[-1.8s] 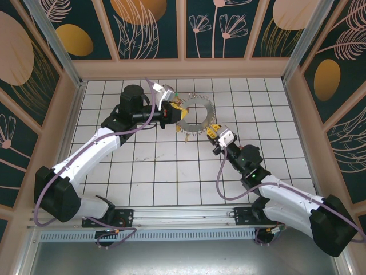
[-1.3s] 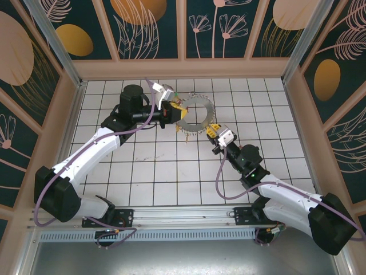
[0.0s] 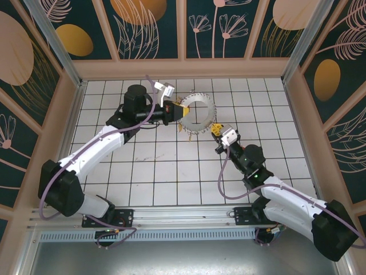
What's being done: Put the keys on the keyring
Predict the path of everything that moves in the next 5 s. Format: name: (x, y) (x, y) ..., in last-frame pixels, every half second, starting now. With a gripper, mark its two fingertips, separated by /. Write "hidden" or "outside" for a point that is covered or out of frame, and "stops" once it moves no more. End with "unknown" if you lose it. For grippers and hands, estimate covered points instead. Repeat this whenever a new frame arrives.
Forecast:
large metal keyring with tagged keys: (197, 113) (199, 125) (201, 136) (202, 142) (192, 147) (191, 148) (190, 149) stops
robot's left gripper: (187, 109)/(187, 109) (184, 121)/(185, 120) (178, 131)/(183, 128) (170, 136)/(175, 135) (176, 129)/(178, 136) (184, 135)/(185, 143) (187, 132)/(188, 139) (184, 137)/(186, 142) (191, 137)/(191, 142) (186, 137)/(187, 144) (189, 135)/(190, 143)
robot's right gripper: (213, 125)/(213, 125) (211, 130)/(211, 130) (208, 128)/(208, 128) (203, 130)/(203, 130) (195, 136)/(195, 135) (192, 138)/(193, 137) (192, 135)/(192, 135) (192, 141)/(192, 140) stops

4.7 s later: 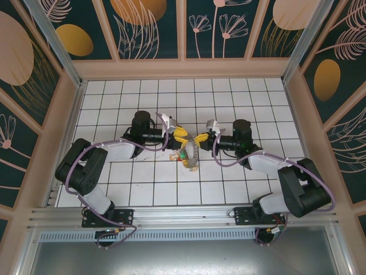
robot's right gripper: (195, 140)/(195, 140) (195, 140)/(195, 140) (195, 139)/(195, 139) (194, 140)/(196, 135) (193, 142)/(196, 136) (191, 143)/(194, 139) (201, 135)/(203, 131) (198, 138)/(201, 132) (193, 142)/(195, 136) (192, 140)/(193, 136) (192, 135)/(192, 135)

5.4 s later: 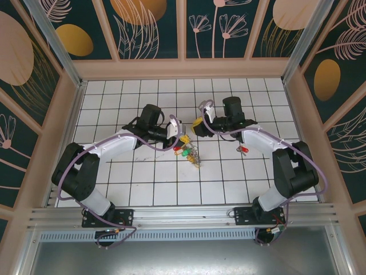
robot's left gripper: (188, 141)/(188, 142) (189, 139)/(189, 140) (189, 138)/(189, 138) (189, 138)/(189, 138) (189, 138)/(189, 138) (189, 136)/(190, 140) (191, 135)/(191, 139) (190, 136)/(190, 139) (190, 137)/(190, 138) (190, 136)/(190, 136) (190, 134)/(190, 134)
robot's right gripper: (191, 128)/(193, 124) (199, 138)/(201, 132) (193, 141)/(194, 135) (192, 138)/(192, 137) (192, 138)/(192, 136) (192, 137)/(192, 137) (192, 137)/(192, 137) (192, 137)/(192, 137) (192, 137)/(192, 136) (206, 126)/(210, 121) (242, 138)/(246, 141)

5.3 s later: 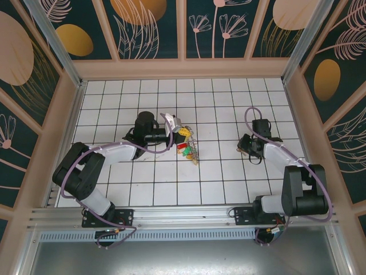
key with red tag: (242, 150) (242, 150) (242, 150) (241, 150) (240, 149) (239, 149) (228, 144) (211, 138) (199, 133) (196, 133) (194, 133)
robot's right gripper: (241, 145)/(246, 147) (241, 146)/(246, 149) (240, 146)/(244, 148) (239, 144)/(243, 146) (238, 143)/(240, 144) (239, 143)/(239, 143) (231, 135)/(231, 135) (214, 133)/(214, 133) (198, 133)/(198, 132) (193, 134)/(193, 134) (193, 131)/(193, 131)

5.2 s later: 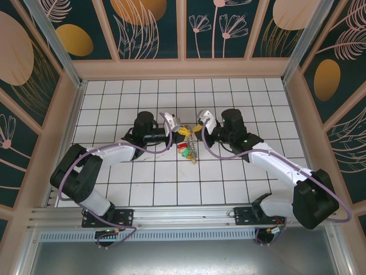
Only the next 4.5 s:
robot's right gripper: (194, 130)/(194, 130) (197, 129)/(198, 128) (199, 134)/(202, 128) (195, 133)/(197, 128) (194, 132)/(195, 128) (194, 132)/(194, 132) (193, 131)/(193, 131) (192, 133)/(192, 133) (193, 135)/(194, 134) (195, 133)/(195, 132)

